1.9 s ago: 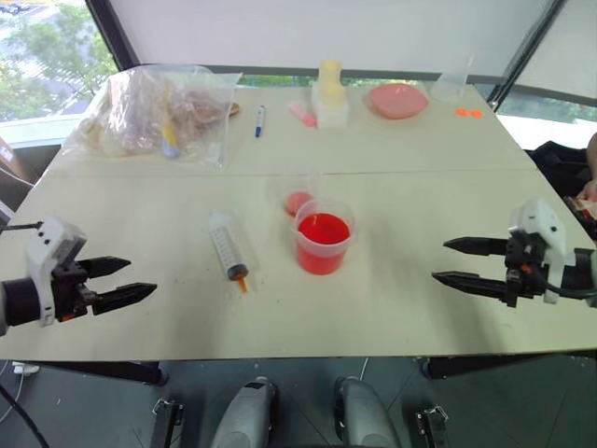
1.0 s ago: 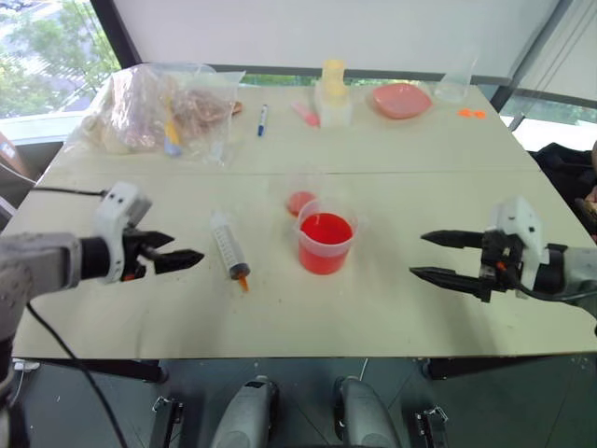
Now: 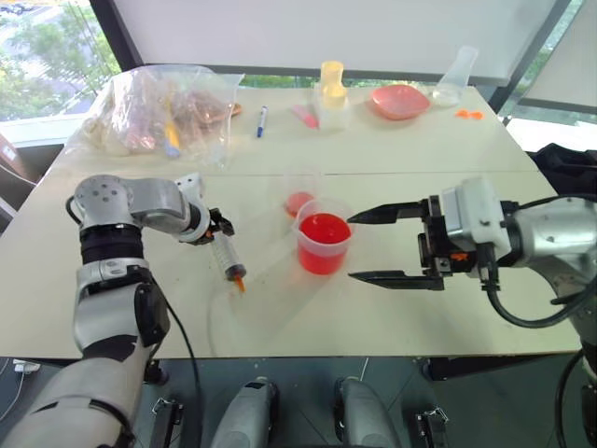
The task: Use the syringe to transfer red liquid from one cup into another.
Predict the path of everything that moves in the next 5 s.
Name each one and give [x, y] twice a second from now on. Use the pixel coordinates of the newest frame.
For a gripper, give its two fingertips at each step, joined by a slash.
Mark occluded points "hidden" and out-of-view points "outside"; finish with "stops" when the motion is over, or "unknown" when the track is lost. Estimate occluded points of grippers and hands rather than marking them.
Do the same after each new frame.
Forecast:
clear syringe with orange tip: [227, 250] [232, 129] [272, 146] [312, 163] [344, 180] [345, 192] [344, 185] [344, 178] [344, 170] [326, 111] [304, 66]
left gripper: [218, 220]/[234, 233] [239, 103]/[248, 109] [275, 122]/[289, 134] [311, 142]/[330, 158] [340, 159]/[363, 179] [342, 173]/[364, 193] [340, 167]/[362, 187] [338, 163]/[360, 182] [337, 159]/[359, 179] [318, 98]/[345, 112] [295, 39]/[324, 53]
right gripper: [346, 220]/[348, 274] [389, 178]/[379, 226] [392, 148]/[376, 195] [395, 118]/[374, 165] [392, 96]/[368, 141] [367, 112]/[351, 144] [359, 119]/[352, 133] [366, 107]/[356, 124] [392, 79]/[365, 118] [458, 70]/[427, 105] [440, 46]/[405, 84]

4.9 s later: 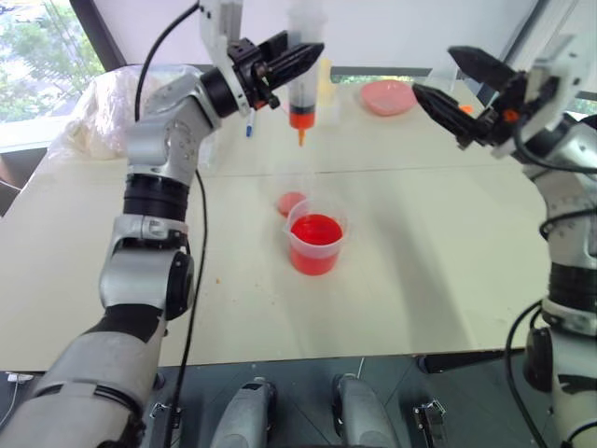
clear syringe with orange tip: [304, 60] [302, 103] [306, 114] [310, 124] [308, 124] [304, 123] [303, 127] [302, 130] [294, 114] [187, 144] [209, 227]
left gripper: [295, 31]/[325, 45] [295, 89]/[317, 105] [299, 101]/[321, 119] [304, 114]/[325, 132] [301, 111]/[323, 129] [298, 107]/[320, 125] [297, 109]/[318, 128] [296, 111]/[317, 129] [286, 93]/[310, 109] [184, 115]/[197, 124] [198, 199]/[213, 205]
right gripper: [448, 49]/[412, 86] [394, 32]/[362, 73] [363, 44]/[343, 71] [331, 55]/[323, 68] [322, 60]/[319, 69] [319, 59]/[316, 68] [316, 69]/[313, 79] [315, 75]/[311, 85] [339, 65]/[315, 90] [337, 152]/[328, 195] [307, 221]/[308, 269]

